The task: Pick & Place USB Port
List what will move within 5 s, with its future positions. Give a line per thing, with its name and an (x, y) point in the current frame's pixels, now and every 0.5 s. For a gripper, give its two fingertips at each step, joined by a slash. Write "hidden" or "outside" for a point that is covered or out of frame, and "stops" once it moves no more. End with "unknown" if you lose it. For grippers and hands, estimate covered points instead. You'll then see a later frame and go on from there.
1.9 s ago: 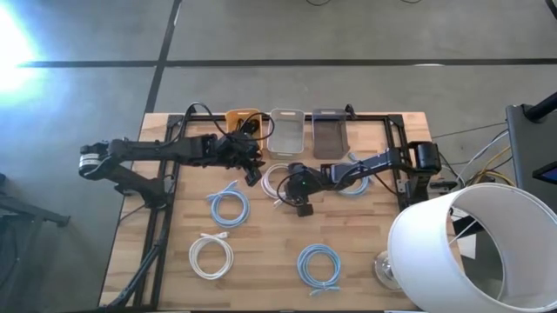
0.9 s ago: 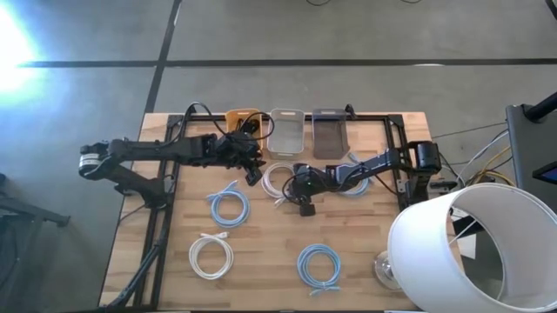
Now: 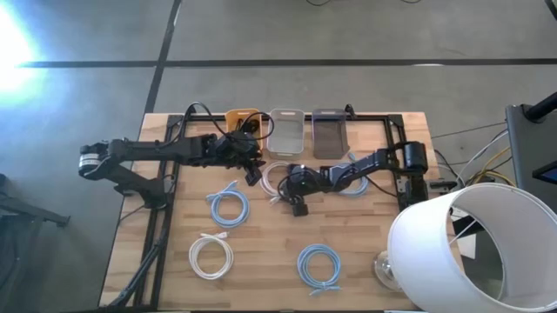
coiled white cable: (278, 179) (282, 177) (279, 166) (276, 158) (275, 158) (275, 138) (275, 136) (276, 137) (278, 140) stops
robot's left gripper: (262, 155)/(265, 160) (262, 155)/(265, 160) (263, 154)/(266, 160) (264, 151)/(267, 157) (264, 151)/(267, 157) (263, 147)/(266, 154) (259, 140)/(262, 146) (256, 143)/(259, 149) (256, 153)/(258, 159) (246, 207)/(246, 215) (220, 229)/(221, 237)
robot's right gripper: (284, 201)/(282, 193) (285, 193)/(284, 191) (280, 166)/(281, 164) (276, 179)/(276, 176) (272, 176)/(272, 173) (271, 152)/(272, 150) (271, 144)/(272, 142) (268, 145)/(271, 141) (277, 147)/(280, 140) (287, 173)/(288, 166) (289, 188)/(290, 180)

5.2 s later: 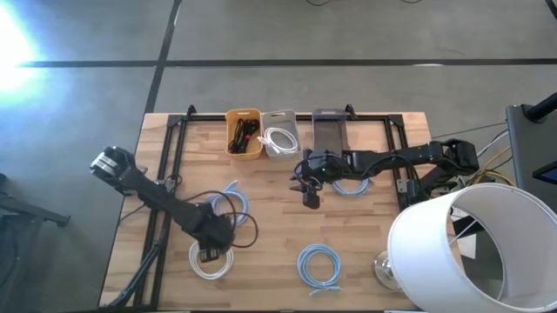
coiled white cable: (211, 256) (213, 257) (225, 260) (253, 230) (276, 178) (281, 136) stops
robot's left gripper: (212, 235)/(213, 242) (215, 237)/(215, 244) (221, 241)/(221, 244) (253, 228)/(253, 232) (269, 154)/(271, 157) (263, 123)/(265, 124) (260, 122)/(265, 126) (264, 110)/(270, 116) (268, 146)/(272, 154) (277, 167)/(280, 176) (279, 167)/(282, 175)
robot's right gripper: (291, 189)/(291, 181) (291, 189)/(291, 181) (291, 188)/(291, 181) (298, 188)/(299, 181) (316, 188)/(316, 181) (318, 187)/(318, 180) (318, 187)/(318, 180) (318, 187)/(319, 181) (327, 194)/(328, 187) (341, 190)/(345, 184) (338, 197)/(340, 192)

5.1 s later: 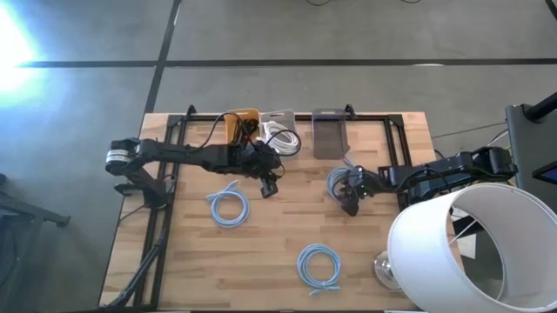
coiled blue cable: (346, 182) (344, 182) (343, 182) (341, 182) (322, 177) (318, 152) (316, 128) (311, 131) (308, 137) (314, 138) (315, 138)
translucent dark gray bin: (330, 134) (329, 134) (328, 134) (326, 134) (318, 134) stops
robot's left gripper: (279, 167)/(281, 175) (279, 167)/(281, 175) (279, 166)/(282, 175) (279, 166)/(282, 175) (279, 166)/(282, 175) (280, 166)/(283, 175) (281, 166)/(284, 174) (281, 166)/(284, 174) (281, 166)/(283, 175) (276, 175)/(278, 184) (263, 180)/(265, 189)
robot's right gripper: (337, 197)/(339, 192) (332, 195)/(334, 189) (337, 199)/(339, 193) (334, 197)/(334, 196) (324, 197)/(324, 197) (322, 158)/(322, 158) (310, 140)/(310, 140) (303, 142)/(303, 141) (303, 141)/(305, 139) (308, 154)/(310, 150) (312, 223)/(312, 217)

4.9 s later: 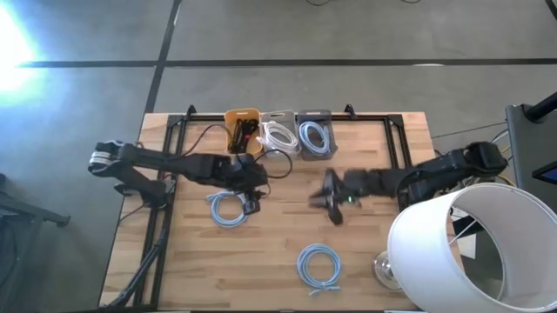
coiled blue cable: (319, 267) (318, 270) (316, 275) (316, 275) (316, 275) (315, 271) (315, 259) (312, 210) (309, 159) (311, 139) (314, 129)
robot's left gripper: (265, 183)/(266, 192) (252, 171)/(256, 180) stops
robot's right gripper: (309, 205)/(309, 199) (322, 252)/(321, 246) (315, 258)/(313, 252) (317, 256)/(316, 250) (318, 260)/(317, 254) (315, 257)/(315, 253) (313, 244)/(313, 244) (313, 196)/(313, 196) (319, 137)/(319, 137) (323, 113)/(323, 113) (327, 116)/(327, 116)

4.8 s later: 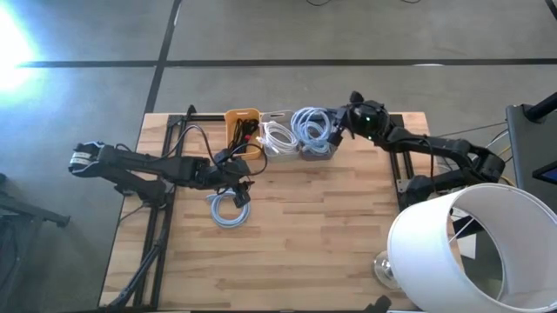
coiled blue cable: (229, 207) (229, 207) (229, 207) (229, 207) (229, 207) (231, 207) (243, 205) (259, 188) (268, 176) (275, 176) (279, 177)
robot's left gripper: (251, 172)/(255, 180) (252, 171)/(256, 180) (253, 171)/(257, 179) (250, 172)/(254, 181) (240, 178)/(243, 187) (224, 189)/(227, 197) (231, 195)/(234, 201) (252, 171)/(253, 172) (259, 159)/(260, 161) (267, 158)/(268, 161) (273, 164)/(274, 167)
robot's right gripper: (324, 112)/(324, 112) (330, 120)/(330, 119) (319, 125)/(322, 120) (322, 124)/(326, 118) (312, 141)/(314, 136) (302, 178)/(302, 171) (301, 182)/(301, 174) (294, 177)/(295, 170) (284, 175)/(285, 169) (285, 167)/(287, 160) (285, 169)/(287, 162)

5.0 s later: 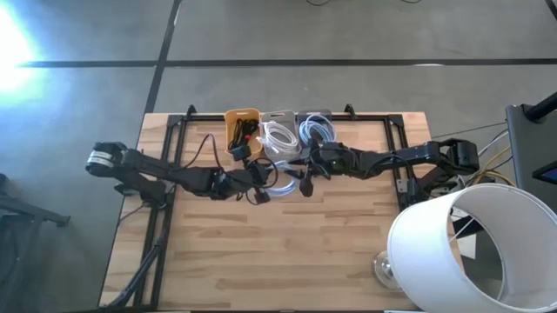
coiled blue cable: (279, 177) (282, 177) (283, 172) (298, 143) (332, 116) (318, 121) (310, 124) (312, 129) stops
robot's left gripper: (273, 164)/(274, 167) (273, 164)/(274, 167) (271, 163)/(274, 169) (269, 163)/(272, 171) (268, 163)/(272, 171) (268, 163)/(272, 171) (268, 163)/(272, 171) (268, 163)/(272, 171) (268, 163)/(272, 171) (266, 160)/(271, 168) (247, 147)/(252, 155)
robot's right gripper: (285, 169)/(287, 162) (286, 167)/(286, 165) (290, 165)/(290, 164) (311, 140)/(312, 139) (342, 116)/(343, 116) (321, 123)/(322, 122) (314, 120)/(316, 119) (322, 127)/(323, 126) (316, 130)/(321, 126) (309, 126)/(317, 120) (316, 129)/(324, 121)

